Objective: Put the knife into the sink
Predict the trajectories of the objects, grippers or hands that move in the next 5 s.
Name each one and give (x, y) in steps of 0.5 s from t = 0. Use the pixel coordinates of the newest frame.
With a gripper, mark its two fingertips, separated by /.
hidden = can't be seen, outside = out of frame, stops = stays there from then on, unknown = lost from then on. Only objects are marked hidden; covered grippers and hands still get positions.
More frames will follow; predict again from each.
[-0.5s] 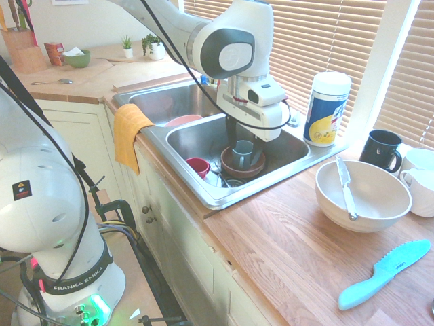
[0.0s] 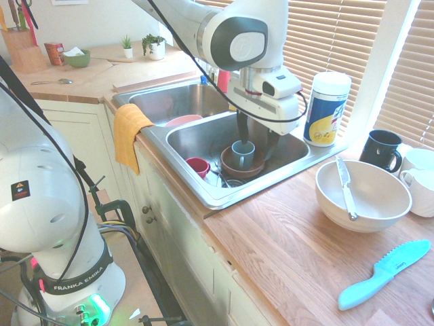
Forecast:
silver table knife: (347, 188) (347, 188) (347, 188) (347, 188) (347, 188) (347, 188) (354, 187) (367, 169) (351, 130) (296, 118) (279, 133)
robot gripper: (244, 144)/(267, 160) (283, 158)/(316, 173) (322, 171)/(365, 186) (326, 188)/(368, 205) (329, 196)/(367, 212) (334, 199)/(361, 210) (341, 203)/(353, 207) (354, 182)/(363, 186) (334, 138)/(340, 141) (278, 126)/(284, 129) (262, 141)/(267, 144)

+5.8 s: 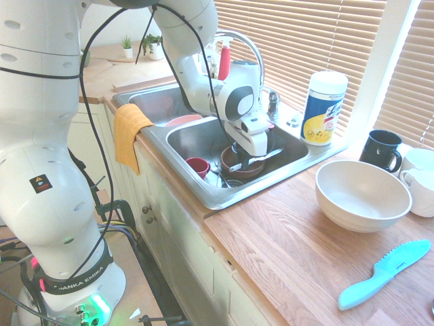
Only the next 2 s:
silver table knife: (256, 160) (256, 169) (256, 172) (255, 175) hidden
robot gripper: (241, 168)/(245, 171) (241, 177)/(245, 181) (240, 181)/(244, 185) (239, 184)/(243, 187) (233, 181)/(246, 192)

